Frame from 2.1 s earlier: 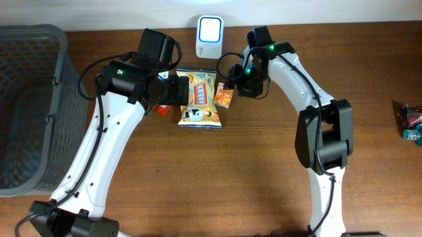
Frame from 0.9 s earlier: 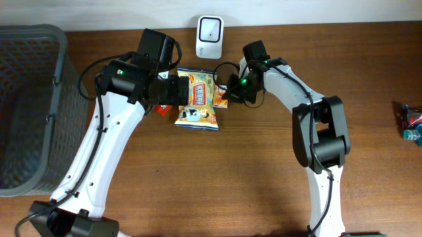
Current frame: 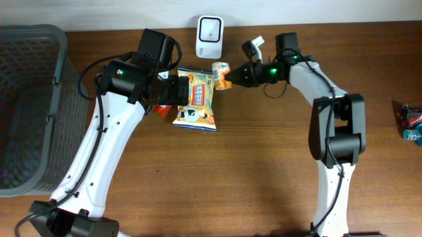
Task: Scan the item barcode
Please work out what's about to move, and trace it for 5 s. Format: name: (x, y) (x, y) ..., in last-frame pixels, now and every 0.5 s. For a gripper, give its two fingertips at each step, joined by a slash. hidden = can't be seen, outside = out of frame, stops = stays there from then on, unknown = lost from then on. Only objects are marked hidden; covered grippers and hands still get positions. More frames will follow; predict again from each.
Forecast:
small orange packet: (222, 76) (216, 68) hidden hidden hidden (386, 66) (402, 92) (407, 120) (396, 123) (396, 123) hidden
robot's right gripper: (225, 78)/(225, 78) (221, 71)/(221, 71) (249, 25)/(249, 25) (221, 23)/(221, 23) (221, 31)/(221, 31) (336, 27)/(337, 27) outside (416, 106)/outside outside (373, 87)/(403, 112) (338, 125)/(367, 146)

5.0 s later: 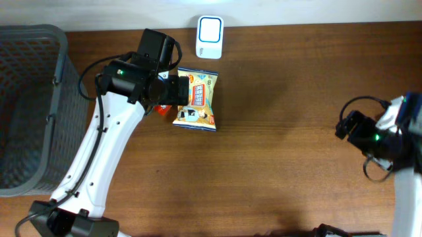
yellow snack bag: (196, 99) (196, 99) (196, 99) (196, 99) (196, 99) (196, 99) (196, 99) (196, 99) (204, 101) (218, 104) (239, 115)
robot's left gripper: (145, 92)/(181, 93) (145, 92)/(181, 93) (145, 89)/(182, 90) (152, 95)/(188, 95) (183, 107)/(216, 111) (201, 96)/(230, 103) (203, 106)/(230, 113) (193, 99)/(220, 108) (197, 95)/(218, 102) (207, 108)/(207, 108) (260, 116)/(260, 116)
robot's right gripper: (338, 125)/(367, 146) (341, 130)/(372, 150) (333, 129)/(361, 149) (316, 126)/(339, 148) (331, 132)/(361, 151) (331, 137)/(362, 156) (318, 120)/(342, 139) (319, 121)/(344, 140) stops

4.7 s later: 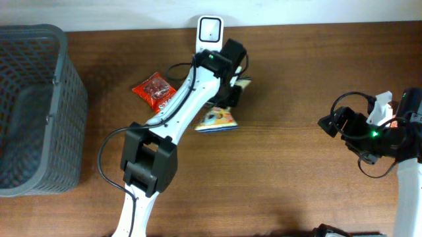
yellow snack bag: (223, 105) (249, 123) (252, 129) (242, 127) (242, 127) (242, 127) (243, 126) (243, 125) (244, 124) (248, 122) (257, 121)
robot's left gripper: (226, 106)/(226, 106) (263, 123)/(263, 123) (239, 127)/(248, 129) (223, 93)/(253, 104) (201, 114)/(232, 126) (210, 150)/(236, 168) (214, 151)/(237, 170) (215, 135)/(237, 155) (218, 135)/(236, 153) (220, 138)/(220, 138) (243, 137)/(243, 137)
robot's right gripper: (320, 122)/(345, 141) (320, 122)/(345, 141) (320, 122)/(345, 141) (321, 123)/(346, 141) (323, 124)/(349, 143) (320, 123)/(345, 143) (309, 125)/(333, 142) stops

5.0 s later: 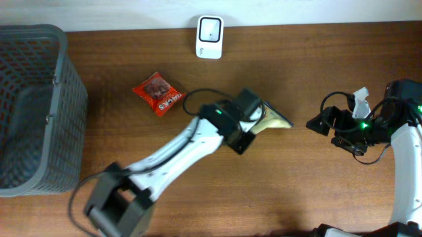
yellow snack bag: (257, 120) (261, 124) (221, 118) (244, 126) (246, 130) (220, 129) (214, 130) (213, 131) (211, 133) stops
robot's left gripper: (237, 141)/(237, 141) (254, 130)/(254, 130) (236, 121)/(236, 121) (277, 114)/(277, 114) (253, 119)/(253, 119) (198, 117)/(199, 116) (169, 100)/(179, 98) (195, 122)/(195, 122) (200, 115)/(200, 115) (215, 131)/(215, 131) (228, 140)/(228, 140)

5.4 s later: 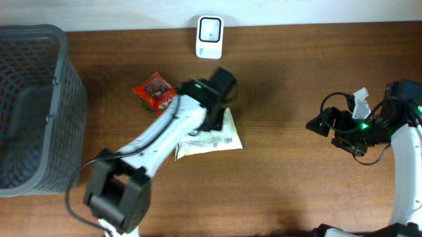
yellow snack bag: (208, 134) (206, 137) (199, 140) (196, 144) (195, 146) (200, 145) (213, 141) (215, 140) (215, 140) (214, 141) (210, 140)
robot's left gripper: (207, 128)/(207, 128) (190, 139)/(190, 139) (181, 129)/(181, 129) (178, 160)/(178, 160) (189, 132)/(189, 132) (207, 141)/(207, 141) (245, 142)/(245, 142) (201, 109)/(211, 111) (166, 115)/(187, 117) (168, 113)/(188, 115) (181, 116)/(187, 116)
robot's right gripper: (308, 126)/(331, 140) (308, 126)/(331, 140) (308, 126)/(331, 140) (308, 126)/(331, 139) (308, 126)/(331, 139) (308, 126)/(331, 140) (308, 127)/(331, 140) (305, 126)/(328, 139) (244, 119)/(267, 122) (232, 133)/(242, 135) (240, 135)/(240, 135)

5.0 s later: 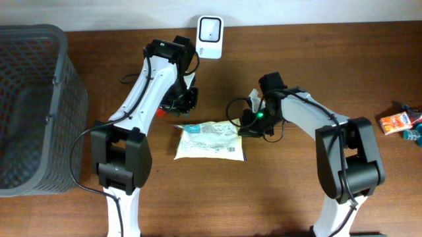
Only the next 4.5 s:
yellow snack bag: (210, 140) (225, 138) (218, 135) (232, 123) stops
robot's left gripper: (181, 116)/(187, 116) (183, 113)/(191, 114) (183, 113)/(191, 114) (209, 118)/(210, 118) (215, 120)/(215, 120) (186, 94)/(186, 94) (215, 100)/(215, 100) (180, 83)/(180, 83) (214, 108)/(214, 108) (180, 109)/(180, 109)
robot's right gripper: (240, 135)/(240, 135) (250, 135)/(272, 143) (243, 143)/(245, 144) (262, 129)/(262, 129) stops

